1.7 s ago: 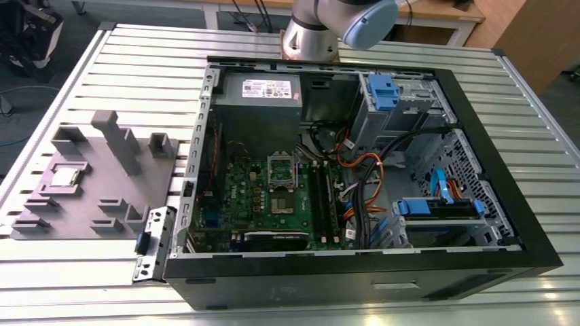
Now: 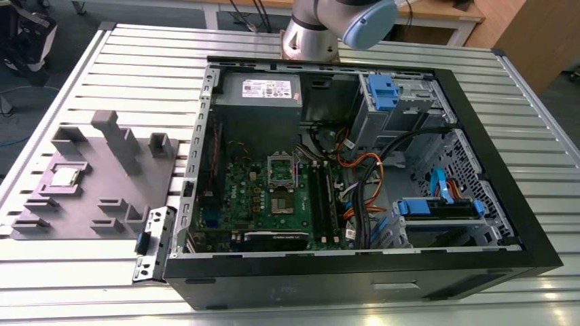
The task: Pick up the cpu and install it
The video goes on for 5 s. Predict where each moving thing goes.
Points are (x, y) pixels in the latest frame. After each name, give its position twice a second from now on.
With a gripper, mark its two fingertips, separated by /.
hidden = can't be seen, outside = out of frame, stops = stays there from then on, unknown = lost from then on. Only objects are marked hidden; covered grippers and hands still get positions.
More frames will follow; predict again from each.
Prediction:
gripper: (45, 92)/(44, 92) (43, 93)/(43, 93) (41, 94)/(41, 94) (40, 95)/(40, 95) (39, 96)/(38, 96) (37, 96)/(37, 96) (36, 97)/(36, 97) (35, 98)/(34, 98) (33, 99)/(33, 99) stops

